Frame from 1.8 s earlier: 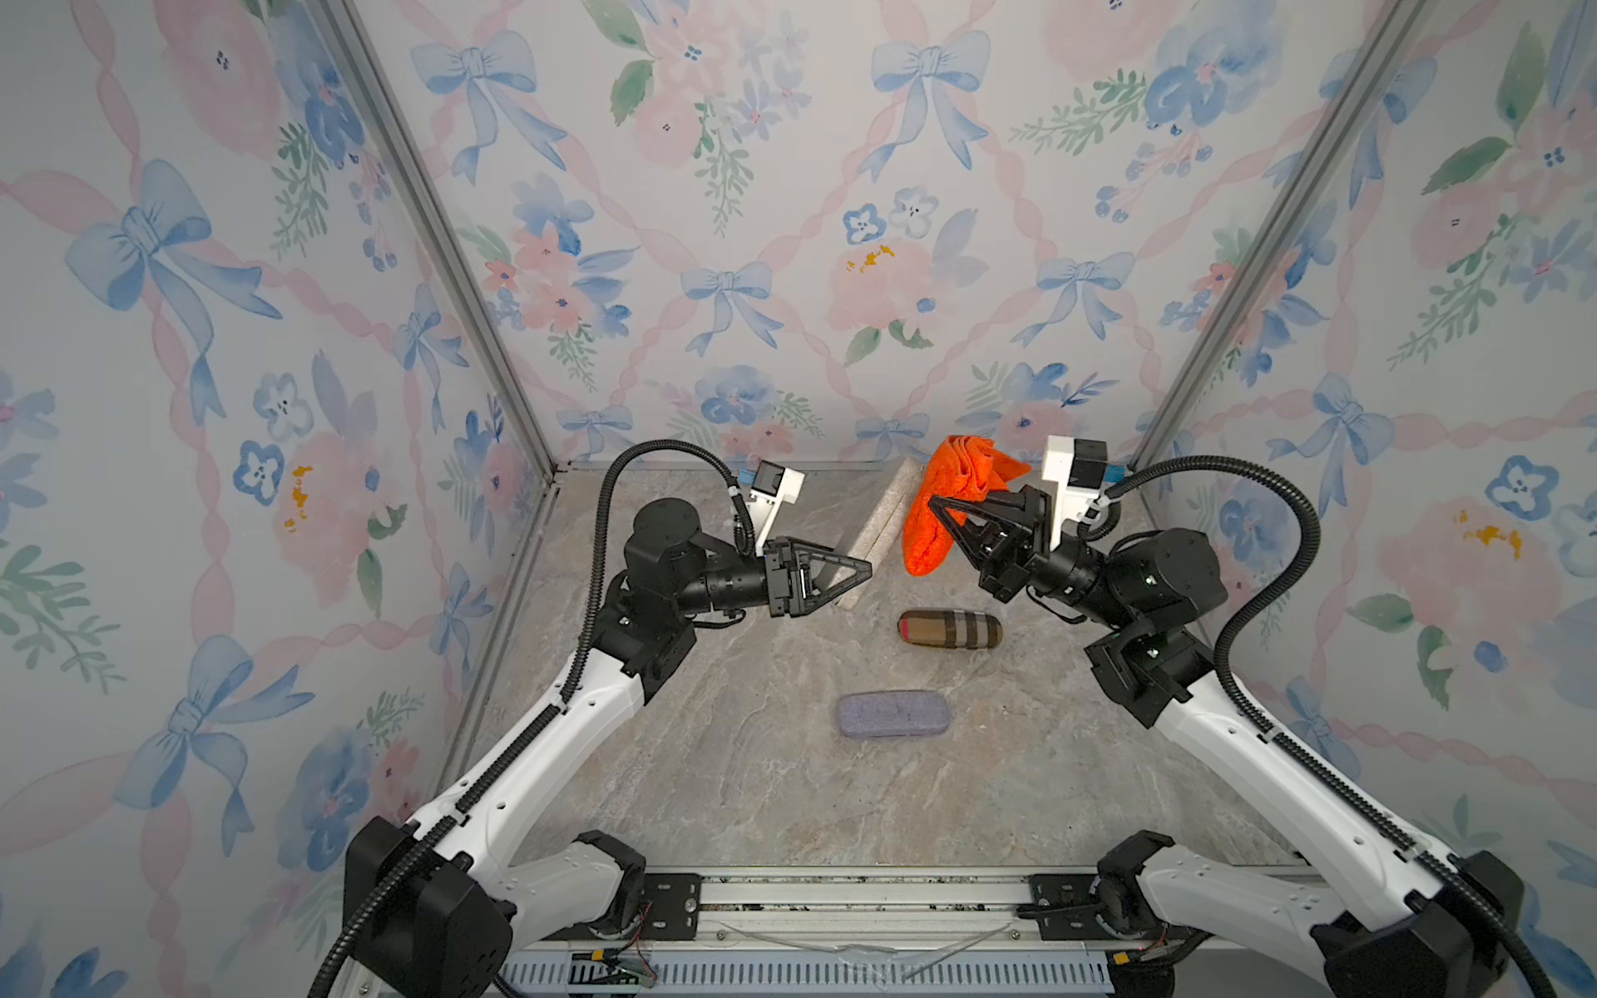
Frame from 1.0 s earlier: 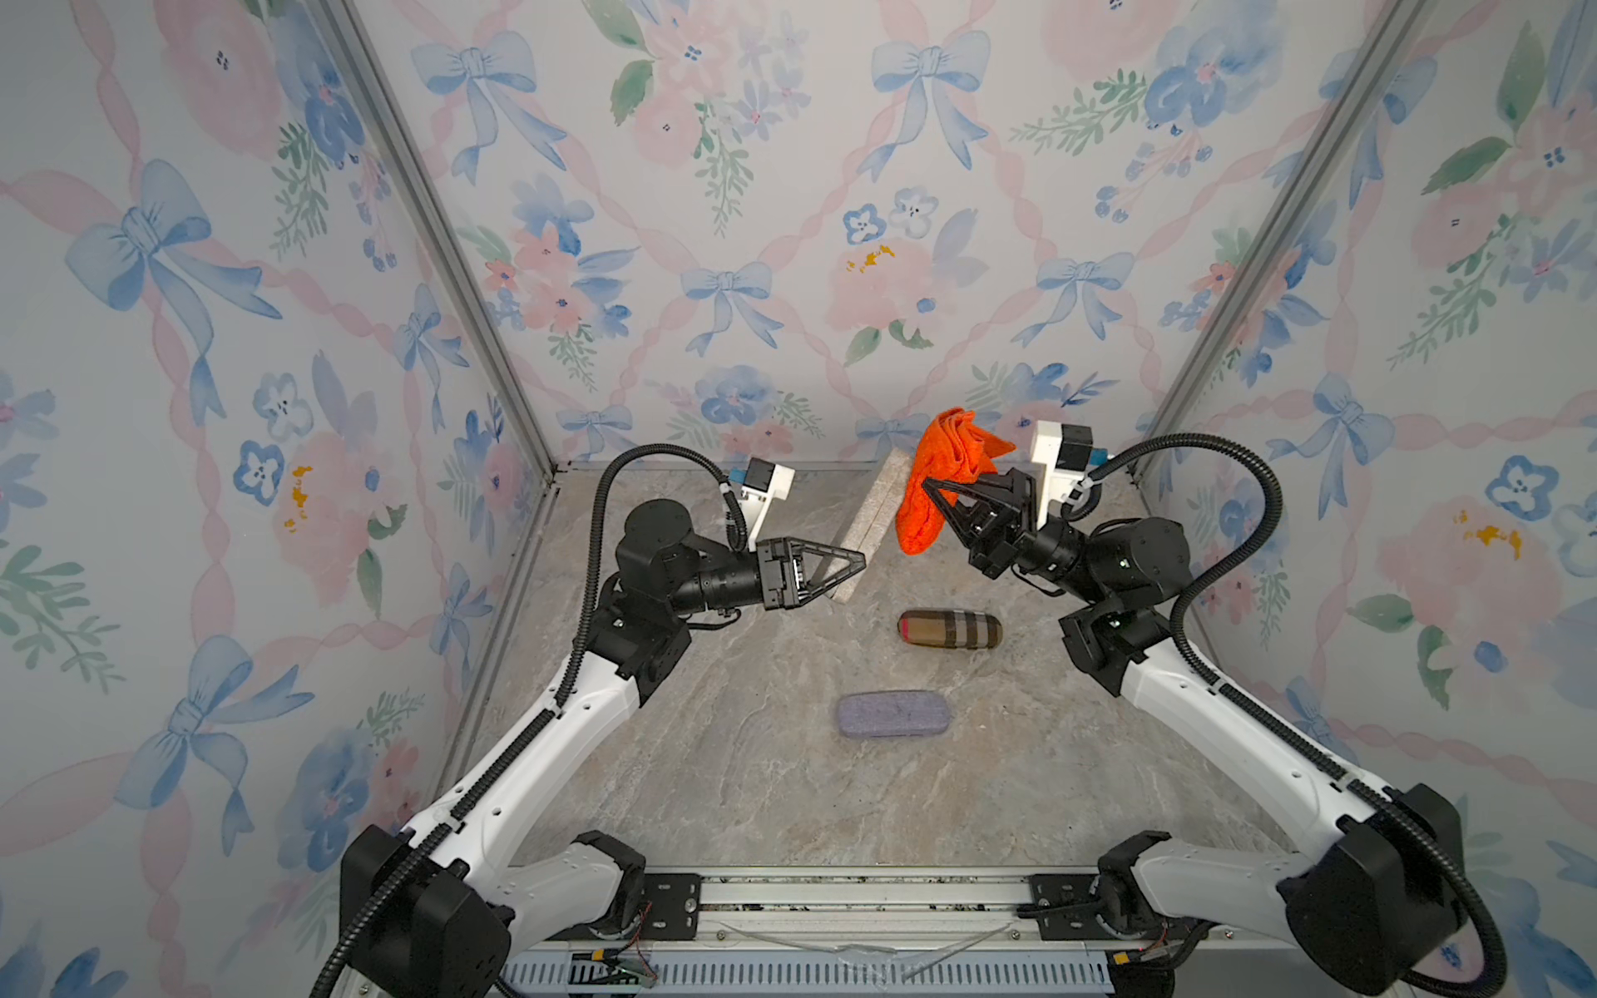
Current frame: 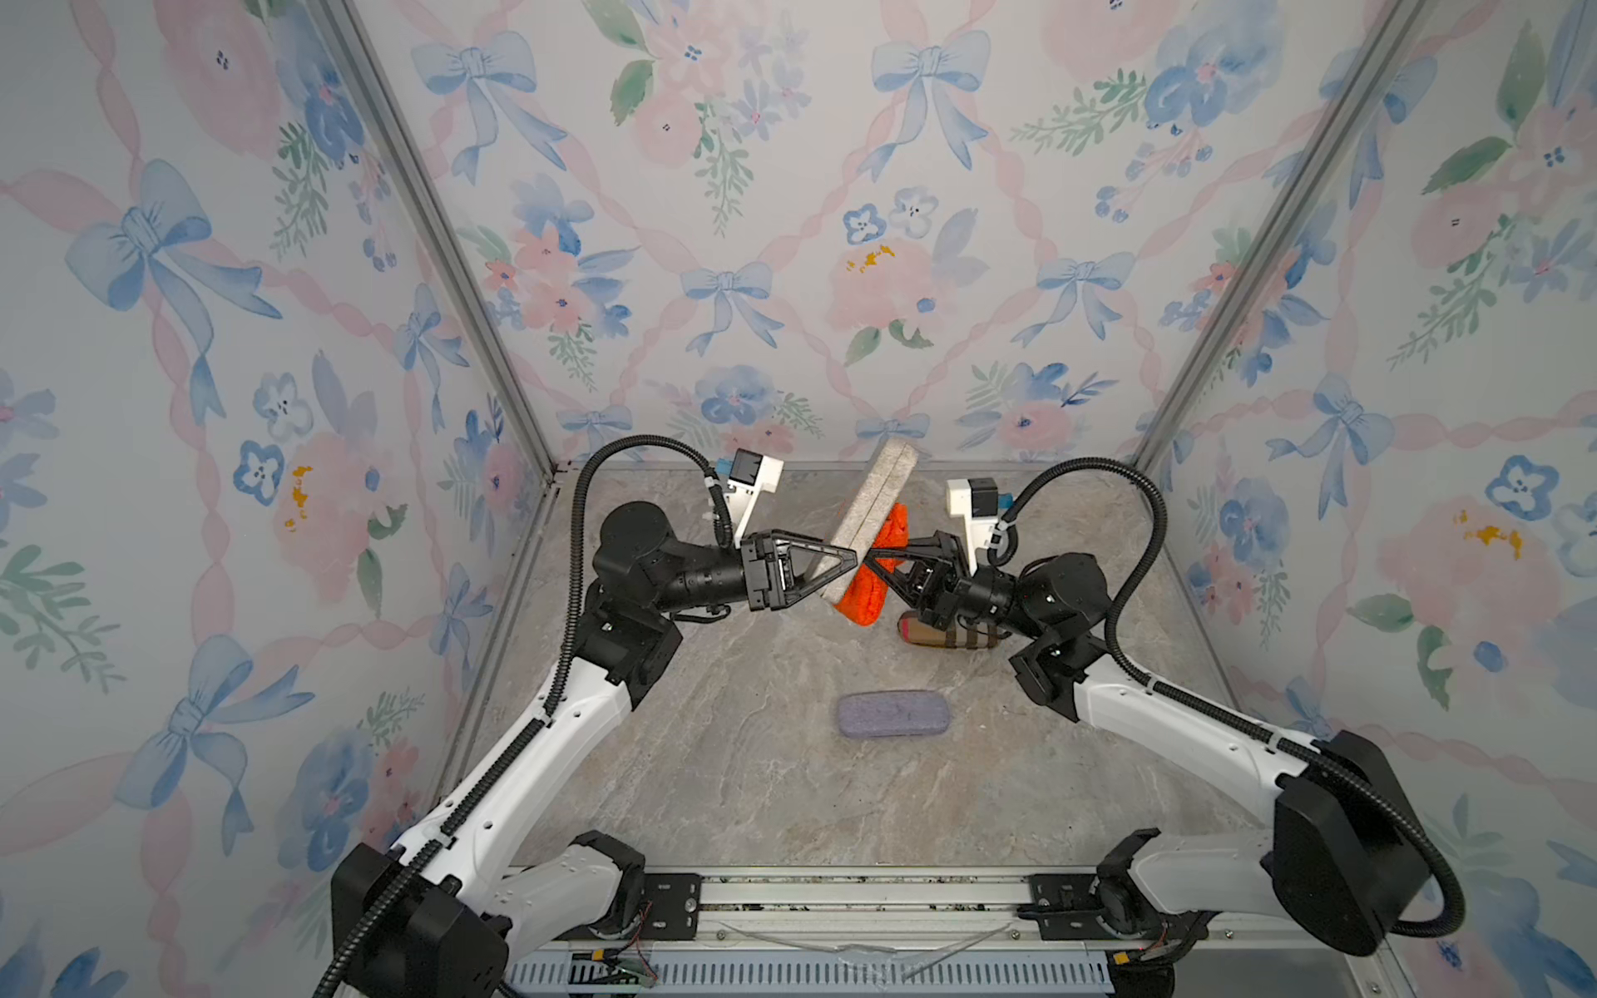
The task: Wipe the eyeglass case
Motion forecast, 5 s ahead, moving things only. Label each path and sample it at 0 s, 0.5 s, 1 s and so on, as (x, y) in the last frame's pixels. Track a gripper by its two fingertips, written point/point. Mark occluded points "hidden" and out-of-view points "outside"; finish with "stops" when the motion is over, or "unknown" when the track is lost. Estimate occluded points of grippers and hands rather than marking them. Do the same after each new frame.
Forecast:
gray marbled eyeglass case: (868, 521) (861, 516) (848, 489) (843, 480) (832, 488) (830, 516) (835, 541) (832, 577) (830, 612) stops
orange cloth: (876, 564) (901, 526) (863, 571) (868, 542) (871, 519) (901, 469) (922, 495) (938, 521) (954, 548) (963, 563) (963, 560)
robot's left gripper: (846, 552)/(852, 558) (840, 550)/(847, 554) (836, 527)/(845, 531) (831, 524)/(841, 523) (824, 514)/(832, 510) (821, 563)/(830, 556) (789, 585)/(822, 574) (775, 641)/(813, 629) (786, 655)/(824, 640) (789, 673)/(836, 653) (851, 636)/(893, 615)
robot's right gripper: (865, 548)/(865, 545) (895, 522)/(896, 519) (843, 568)/(844, 564) (853, 534)/(853, 530) (837, 550)/(837, 547) (886, 447)/(886, 445) (930, 488)/(931, 486) (934, 551)/(936, 550) (943, 553)/(945, 551) stops

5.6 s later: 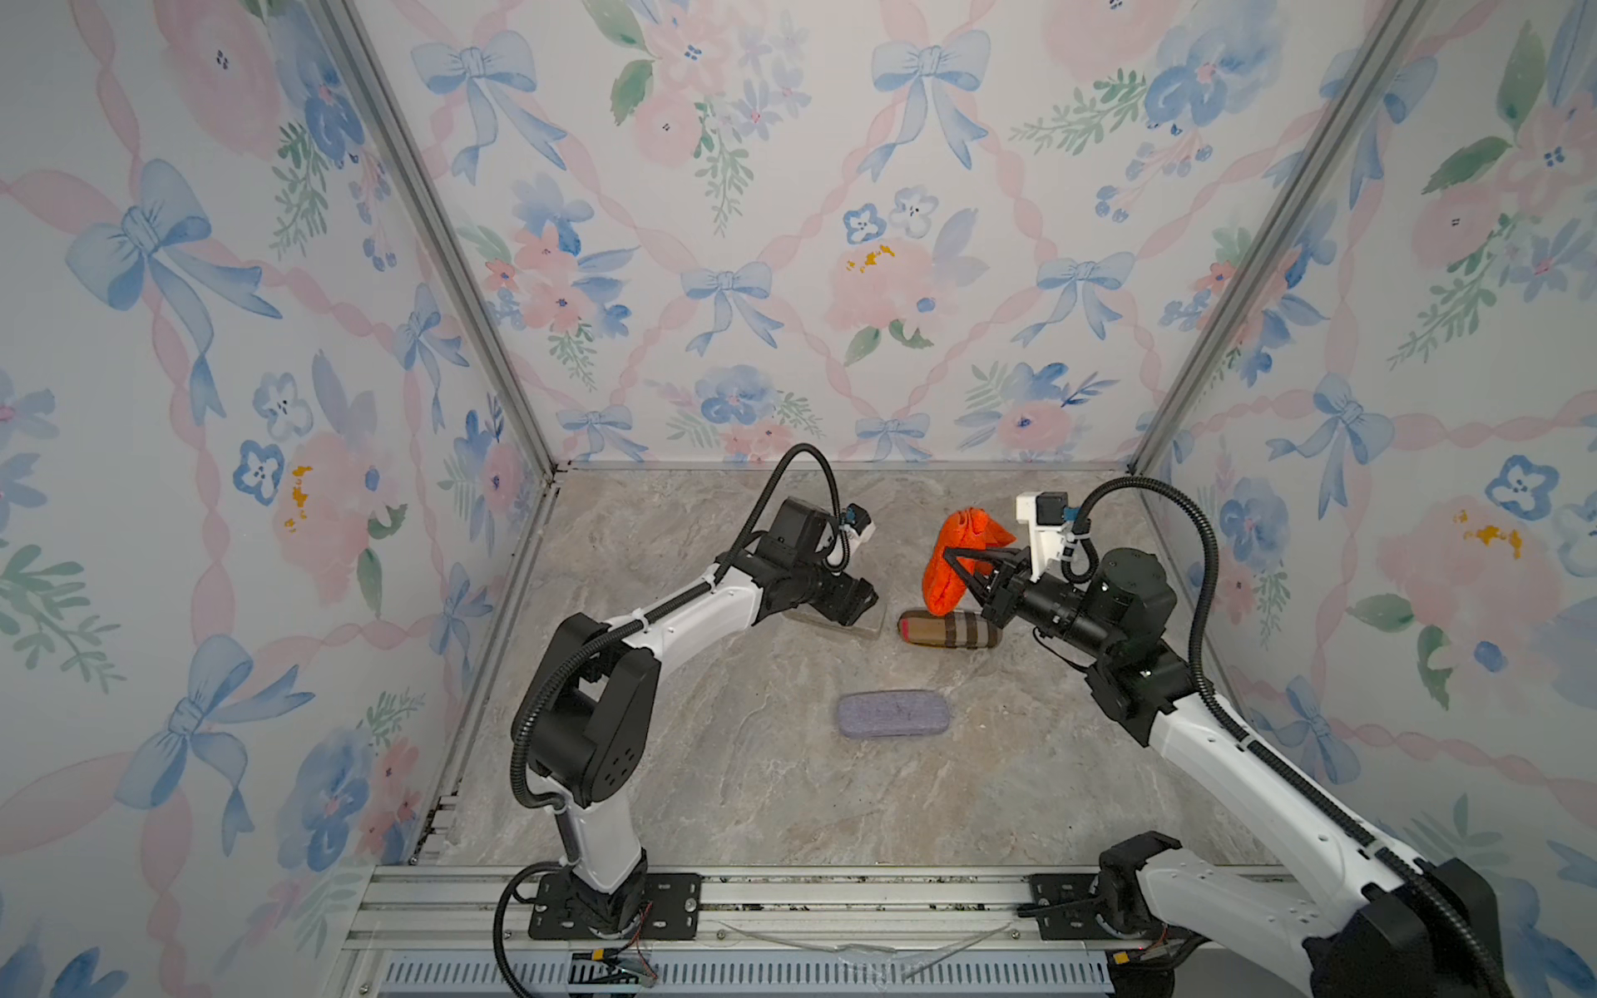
orange cloth: (963, 556) (960, 549) (957, 541) (953, 534) (966, 538) (975, 542) (973, 547) (971, 551) (936, 561) (901, 570) (866, 579)
robot's left gripper: (839, 576)/(876, 601) (813, 566)/(826, 606) (823, 579)/(830, 616) (812, 605)/(818, 640) (805, 618)/(814, 651) (810, 624)/(821, 659) (808, 629)/(822, 667) (805, 630)/(819, 665) (834, 581)/(853, 624) stops
robot's right gripper: (947, 551)/(950, 549) (941, 525)/(944, 523) (940, 527)/(943, 526) (937, 527)/(940, 526) (945, 526)/(947, 525) (961, 539)/(963, 538) (956, 545)/(959, 544) (954, 546)/(956, 545) (895, 563)/(897, 562) (850, 584)/(852, 583) (835, 577)/(837, 577)

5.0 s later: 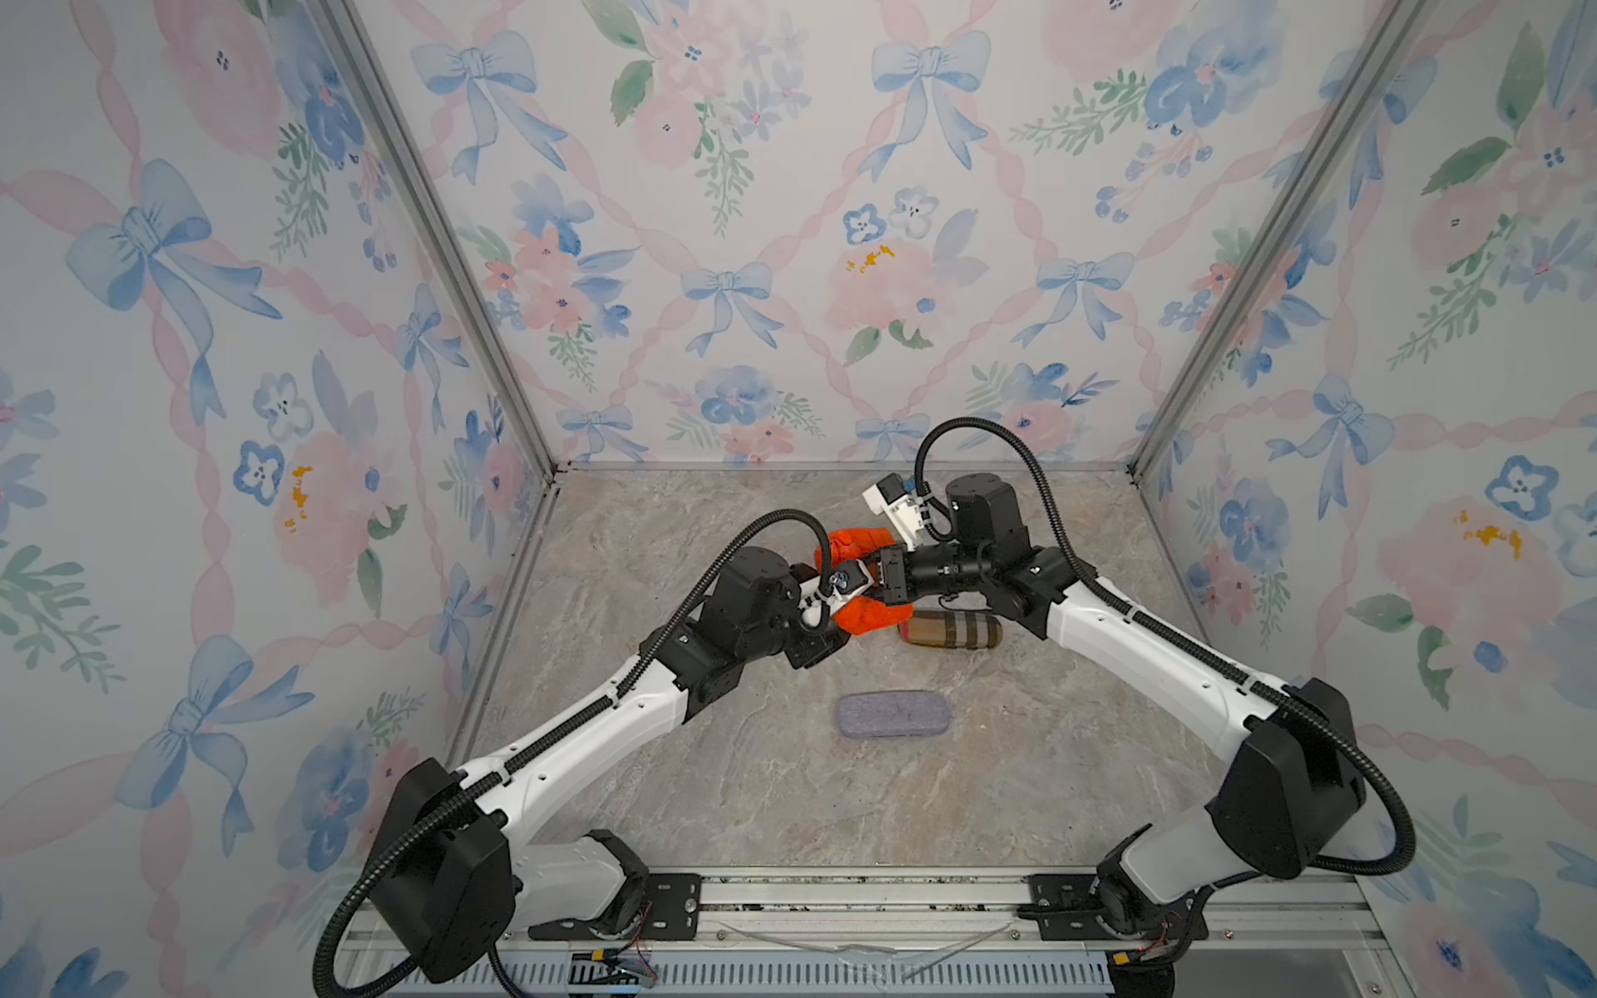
gray marbled eyeglass case: (863, 594) (862, 602) (876, 614) (891, 627) (885, 625) (883, 619) (876, 621) (863, 534) (866, 543) (869, 552) (871, 560)
orange cloth: (866, 579) (899, 560) (905, 532) (891, 524) (885, 564) (908, 551) (903, 551) (976, 556) (962, 562) (949, 567) (944, 564)
robot's left gripper: (831, 581)/(856, 624) (831, 582)/(856, 625) (830, 584)/(854, 630) (847, 597)/(855, 640) (848, 605)/(852, 646) (844, 600)/(848, 641) (836, 598)/(840, 640) (813, 533)/(844, 578) (851, 577)/(872, 611) (849, 586)/(866, 614) (841, 576)/(858, 601)
robot's right gripper: (835, 577)/(837, 577) (849, 572)/(851, 572) (926, 516)/(929, 516) (863, 531)/(865, 531) (897, 562)/(900, 562) (912, 555)/(914, 556) (912, 558)/(914, 559) (974, 552)/(976, 551) (887, 579)/(890, 575) stops

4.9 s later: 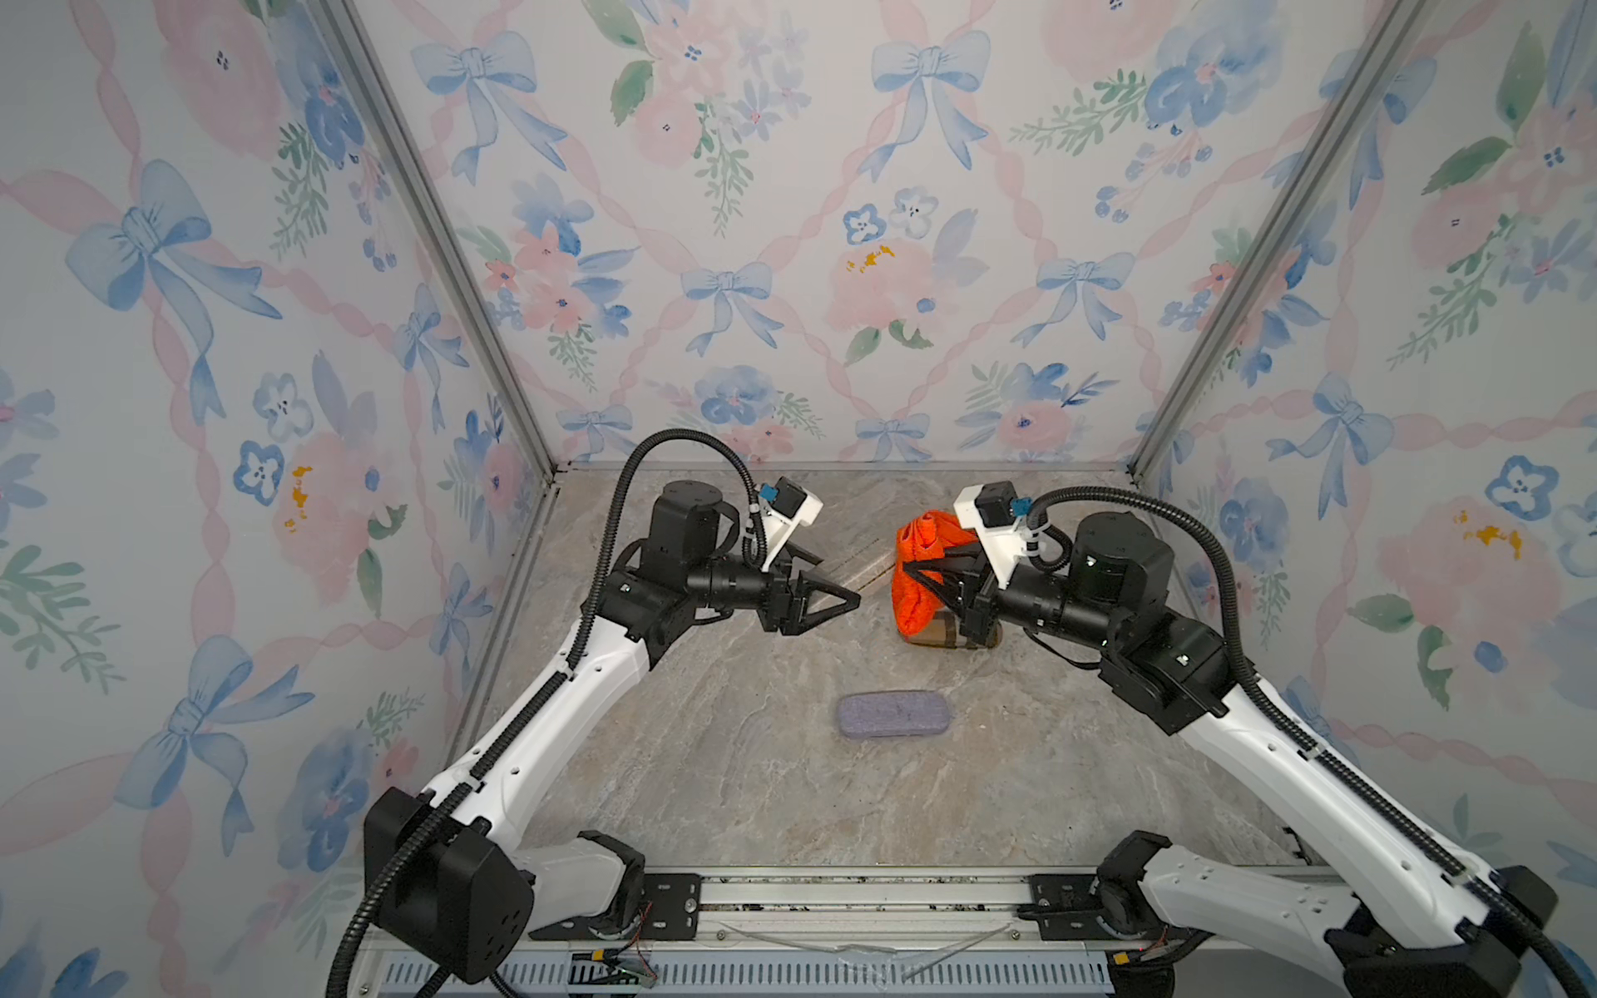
gray marbled eyeglass case: (871, 559) (874, 564) (874, 566) (869, 566) (869, 566) (876, 564) (876, 581) (873, 586) (855, 560) (840, 539) (854, 500)
orange cloth: (938, 571) (965, 534) (968, 512) (937, 515) (915, 514) (908, 506) (911, 514) (896, 519) (916, 553) (948, 572) (942, 555)
robot's left gripper: (840, 576)/(857, 601) (832, 571)/(852, 593) (842, 580)/(855, 620) (830, 586)/(848, 620) (831, 577)/(850, 609) (831, 578)/(849, 615) (838, 592)/(850, 629) (835, 598)/(847, 633) (827, 590)/(840, 622) (795, 559)/(821, 580) (837, 532)/(853, 543)
robot's right gripper: (905, 564)/(907, 560) (917, 539)/(919, 536) (953, 514)/(955, 512) (910, 522)/(911, 522) (901, 530)/(902, 529) (905, 517)/(905, 516) (912, 526)/(912, 526) (903, 531)/(904, 530) (912, 534)/(914, 534) (962, 562)/(962, 560) (924, 565)/(924, 562)

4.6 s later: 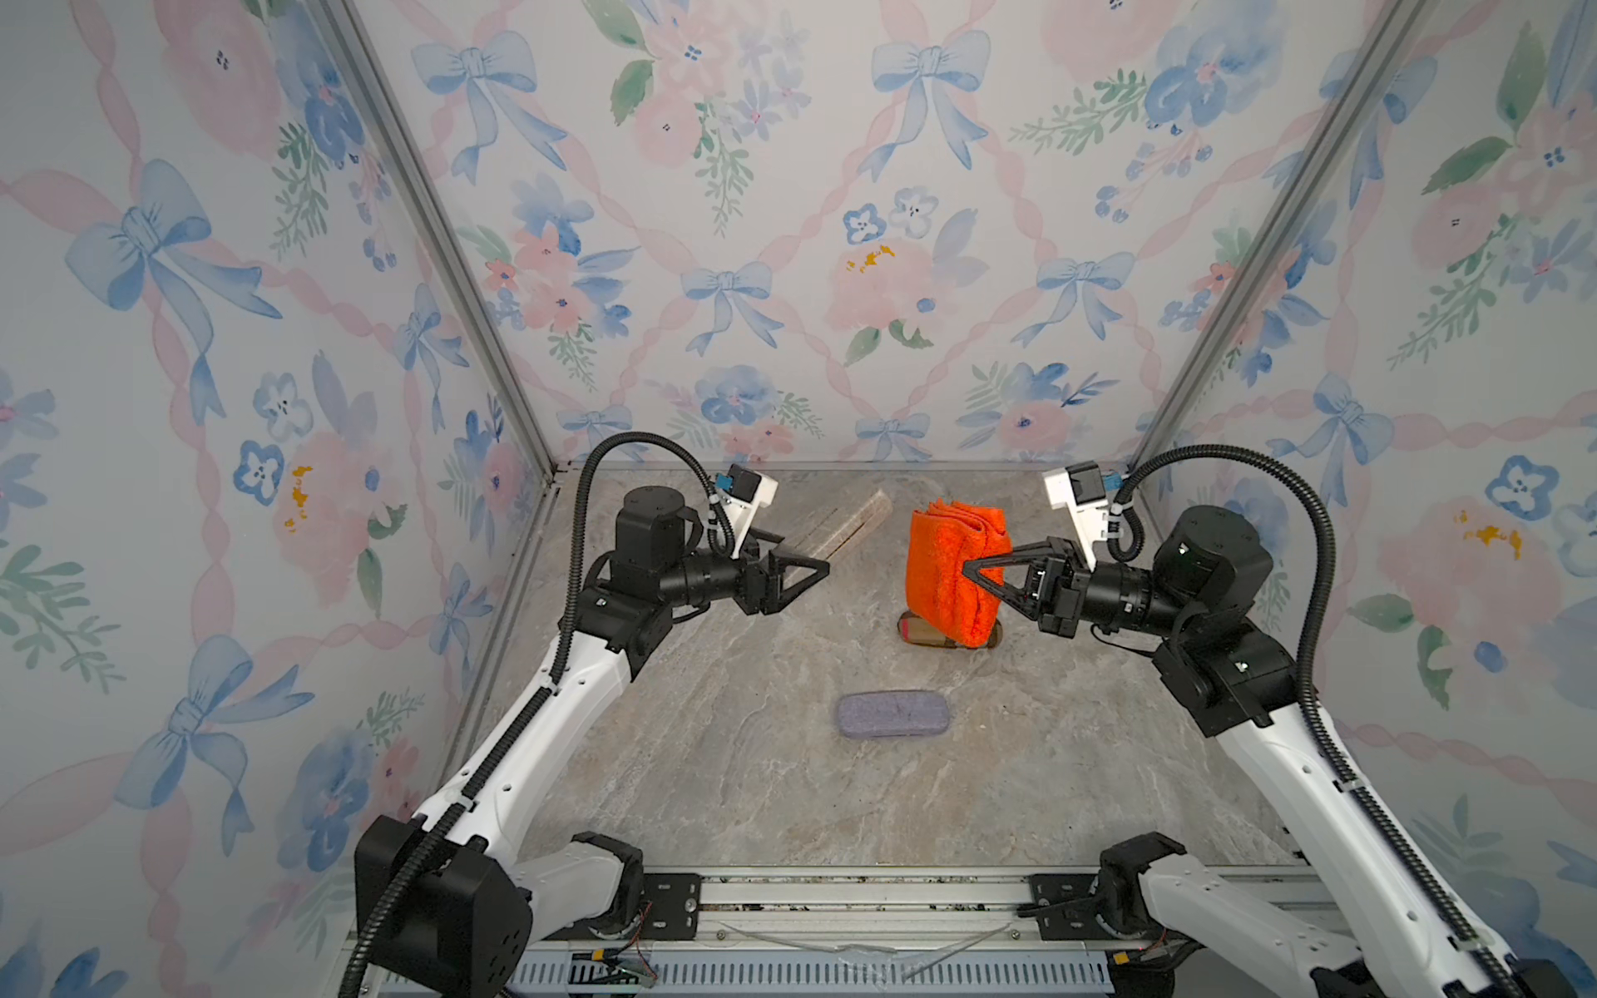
gray marbled eyeglass case: (838, 536) (857, 502) (864, 501) (854, 490) (837, 481) (824, 467) (838, 488) (859, 518) (859, 565) (842, 606) (846, 608)
orange cloth: (958, 571) (938, 542) (915, 506) (890, 525) (868, 553) (837, 537) (905, 513) (997, 491) (1067, 554) (1076, 610) (1076, 621)
robot's left gripper: (801, 548)/(825, 567) (850, 540)/(864, 550) (848, 536)/(862, 535) (845, 525)/(857, 522) (826, 520)/(837, 519) (810, 504)/(824, 496) (824, 542)/(836, 540) (827, 535)/(852, 553) (820, 564)/(837, 601) (800, 601)/(809, 638) (814, 599)/(820, 636)
robot's right gripper: (966, 565)/(966, 563) (900, 557)/(900, 554) (908, 491)/(910, 488) (909, 451)/(909, 449) (857, 555)/(857, 552) (822, 536)/(822, 534) (888, 410)/(888, 408) (971, 457)/(974, 456) (1062, 544)/(1067, 543) (1055, 601)/(1059, 600) (1035, 612)/(1058, 607)

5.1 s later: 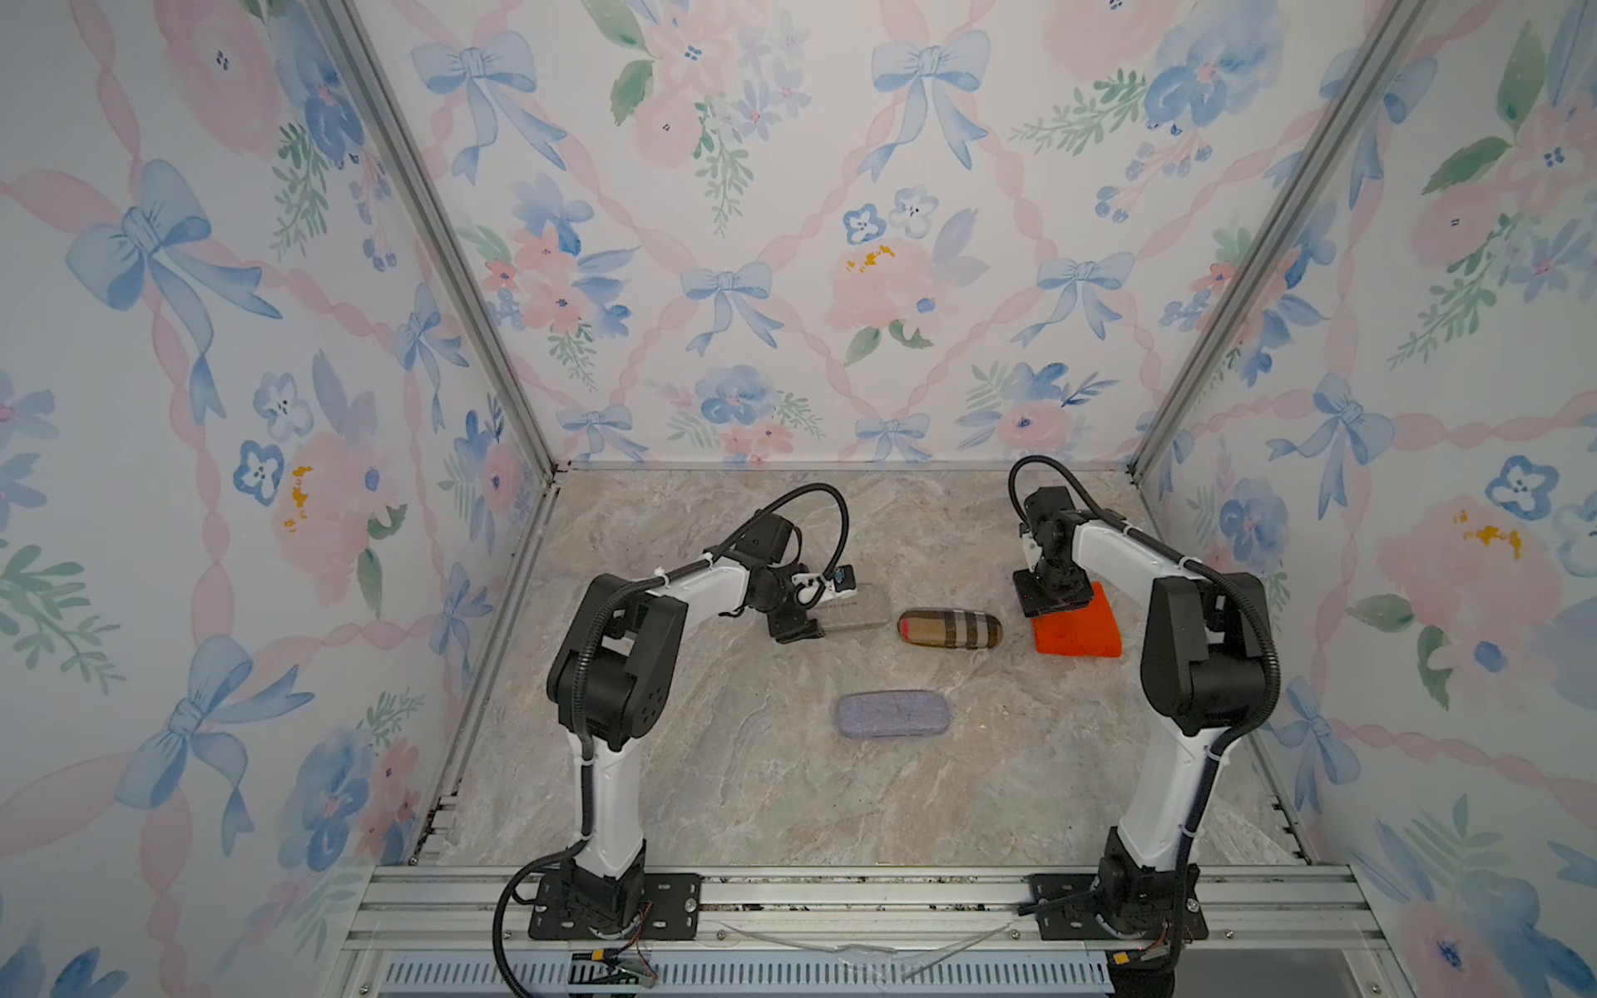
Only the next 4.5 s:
robot's left gripper: (814, 599)/(821, 636) (810, 604)/(817, 640) (806, 612)/(815, 658) (793, 607)/(806, 659) (824, 589)/(842, 642) (920, 578)/(942, 605) (1040, 631)/(1052, 647) (1071, 618)/(1084, 632) (1068, 595)/(1087, 608) (1049, 613)/(1069, 625)
robot's right gripper: (1029, 612)/(1059, 606) (1018, 587)/(1062, 582) (1010, 597)/(1055, 592) (1015, 581)/(1061, 582) (1024, 572)/(1066, 579) (1035, 568)/(1062, 581) (1030, 563)/(1054, 577) (1033, 561)/(1056, 576) (1038, 565)/(1062, 581) (1045, 557)/(1069, 577)

